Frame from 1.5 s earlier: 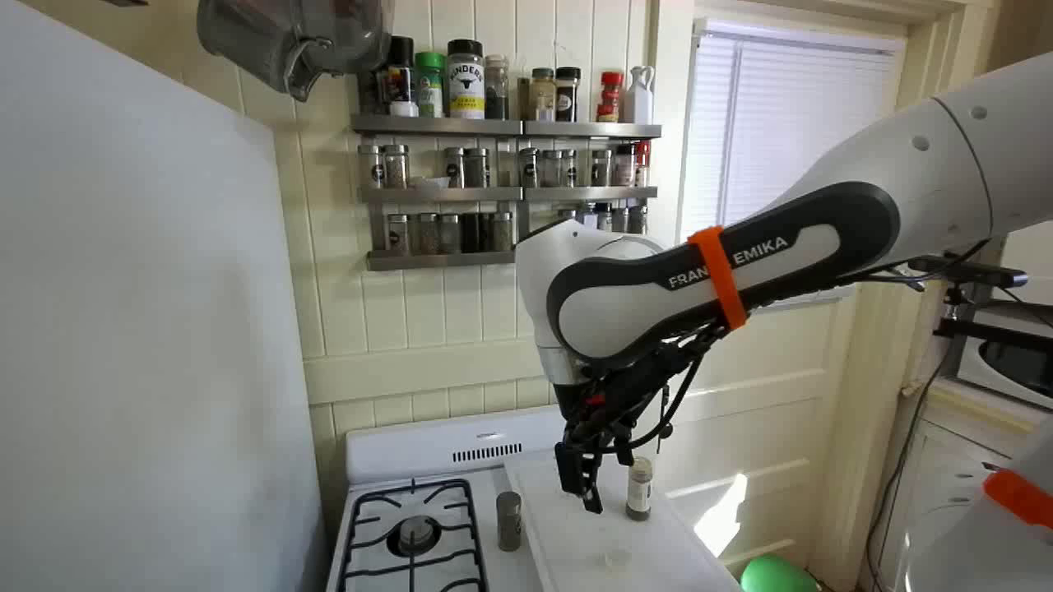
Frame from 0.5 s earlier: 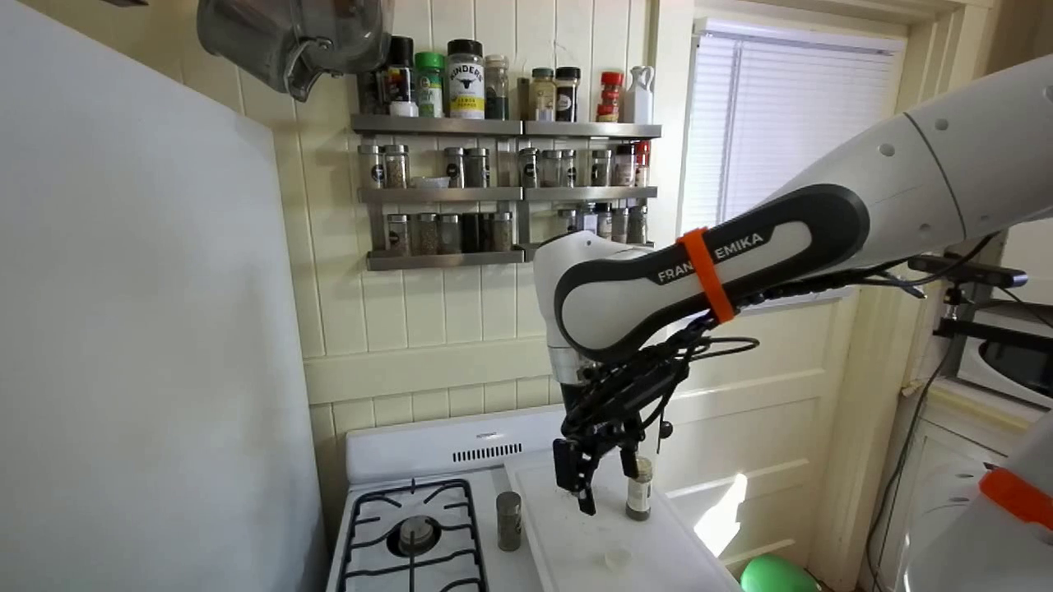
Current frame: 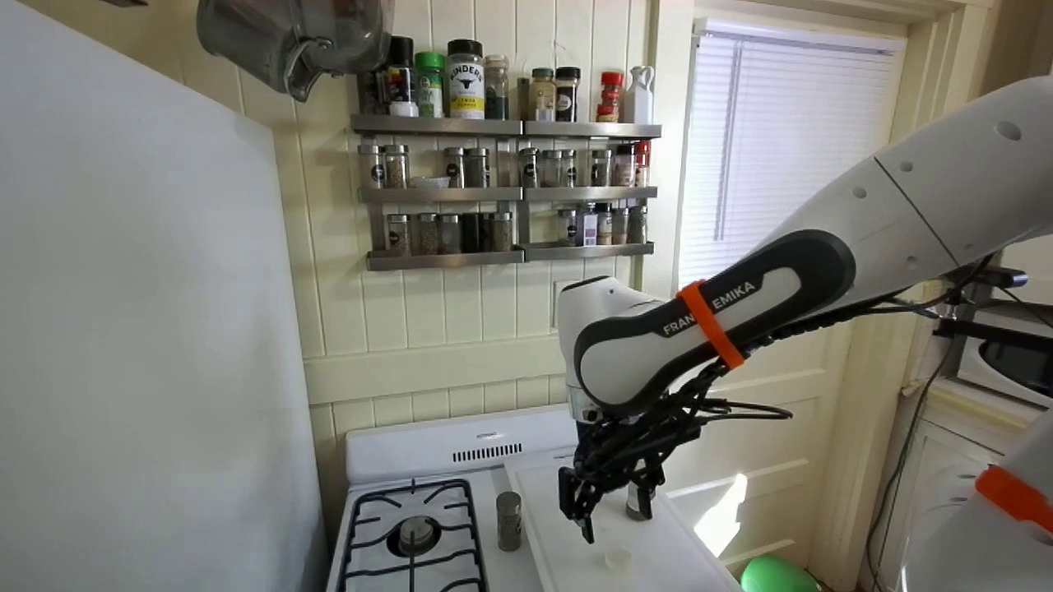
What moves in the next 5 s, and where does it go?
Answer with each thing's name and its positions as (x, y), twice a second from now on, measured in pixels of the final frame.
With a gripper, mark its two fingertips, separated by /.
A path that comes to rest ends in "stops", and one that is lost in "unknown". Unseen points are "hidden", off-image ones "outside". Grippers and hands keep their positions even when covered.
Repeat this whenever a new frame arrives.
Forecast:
gripper: (645, 515)/(593, 537) (663, 522)/(609, 537) (663, 516)/(610, 525) (656, 523)/(606, 531) (648, 533)/(600, 541) (637, 542)/(594, 548) (631, 547)/(592, 553) stops

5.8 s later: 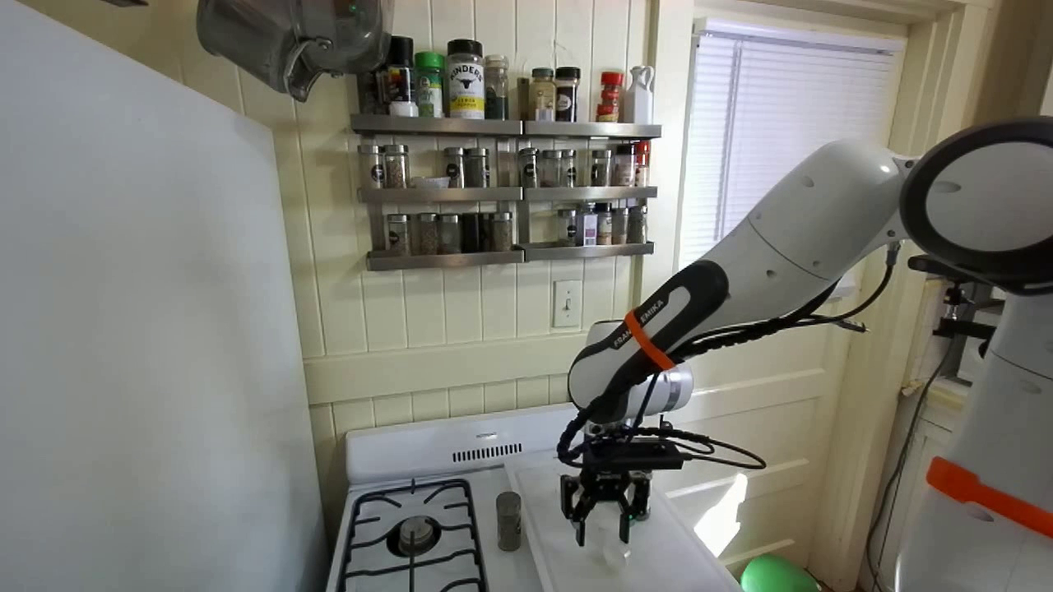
gripper: (624, 540)/(584, 544) (618, 536)/(580, 540) (614, 541)/(577, 545) (608, 540)/(570, 545) (603, 540)/(566, 545) (605, 537)/(569, 541) (616, 543)/(579, 547) (628, 540)/(591, 541) (632, 533)/(595, 534) (640, 534)/(603, 535) (649, 533)/(613, 534)

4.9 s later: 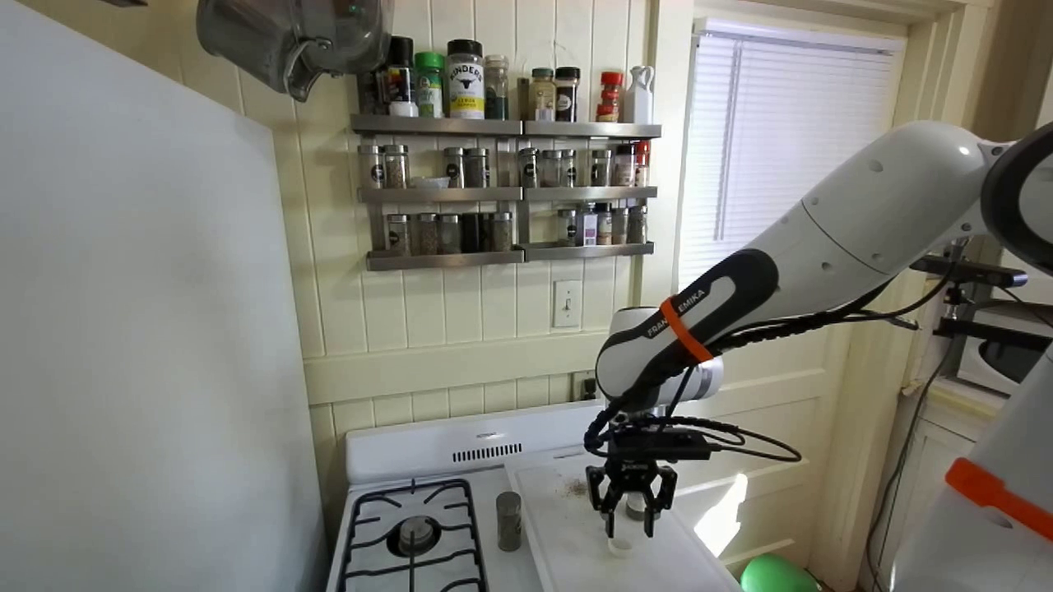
gripper: (649, 534)/(612, 535) (657, 528)/(619, 531) (665, 525)/(627, 529) (666, 519)/(628, 525) (666, 524)/(632, 531) (667, 530)/(635, 537) (667, 536)/(638, 542) (659, 531)/(635, 537) (653, 530)/(631, 536) stops

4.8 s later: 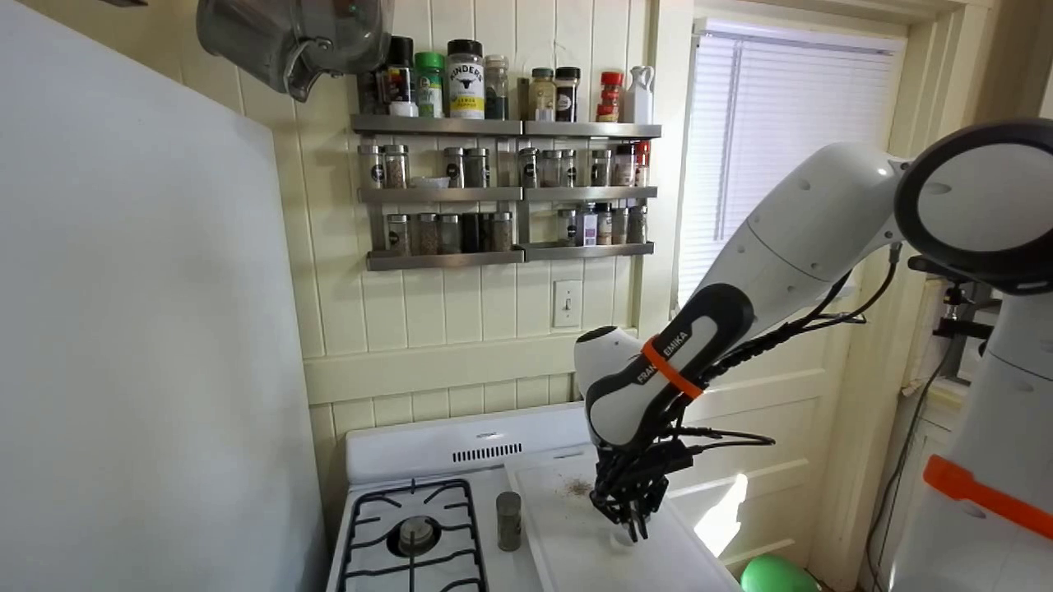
clear plastic lid: (622, 539) (616, 542) (614, 543) (612, 544) (633, 541) (666, 539) (685, 530) (696, 504) (688, 489) (669, 471) (649, 447)
gripper: (644, 534)/(635, 537) (651, 531)/(626, 540) (637, 535)/(635, 536) (630, 534)/(628, 534) (649, 529)/(647, 530) (682, 523)/(681, 525) (695, 516)/(693, 518) (705, 481)/(705, 483) (694, 472)/(694, 474) (666, 448)/(666, 450) (645, 422)/(645, 424)

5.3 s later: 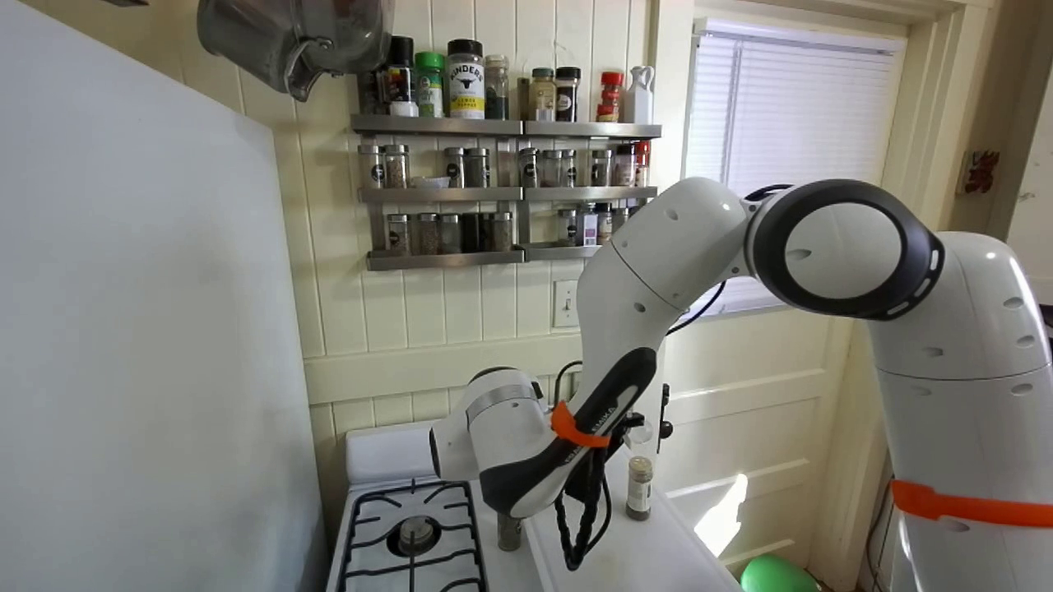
clear plastic lid: (638, 434) (642, 442) (644, 446) (644, 449) (645, 451) (645, 452) (643, 451) (642, 451) stops
gripper: (639, 416)/(639, 418) (641, 421)/(641, 422) (651, 428)/(651, 430) (652, 433)/(652, 435) (647, 434)/(647, 436) (646, 434)/(646, 436) (645, 435)/(644, 437) (644, 435)/(644, 437) stops

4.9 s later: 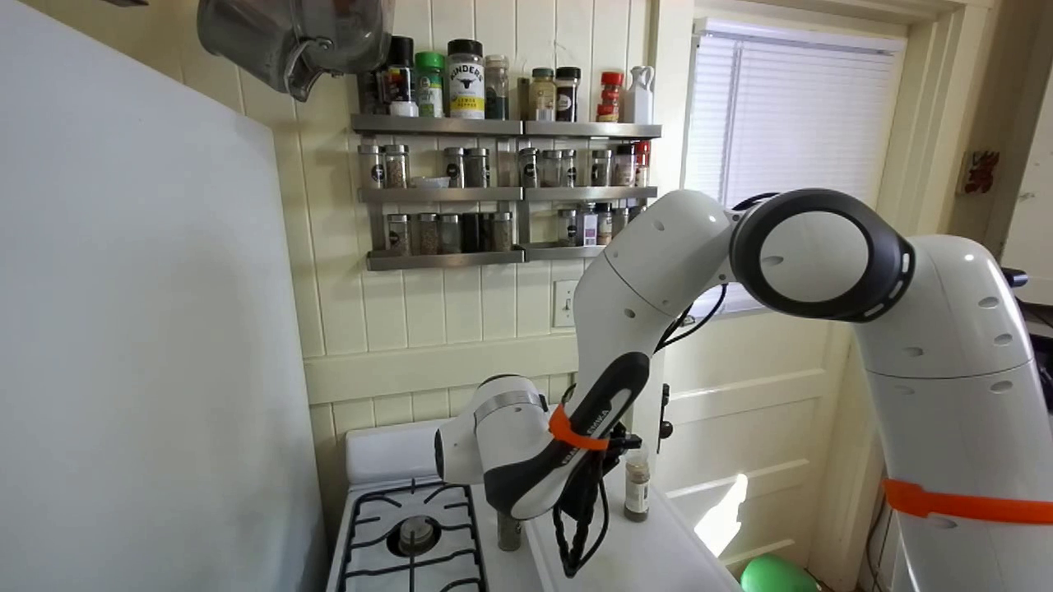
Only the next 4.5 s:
clear plastic lid: (637, 455) (632, 457) (630, 457) (630, 457) (634, 454) (649, 471) (660, 492) stops
gripper: (637, 438)/(636, 440) (632, 438)/(632, 440) (630, 438)/(630, 440) (631, 439)/(630, 440) (631, 437)/(630, 442) (629, 428)/(624, 460) (623, 423)/(616, 460) (617, 417)/(599, 462) (633, 406)/(599, 443) (650, 399)/(608, 425)

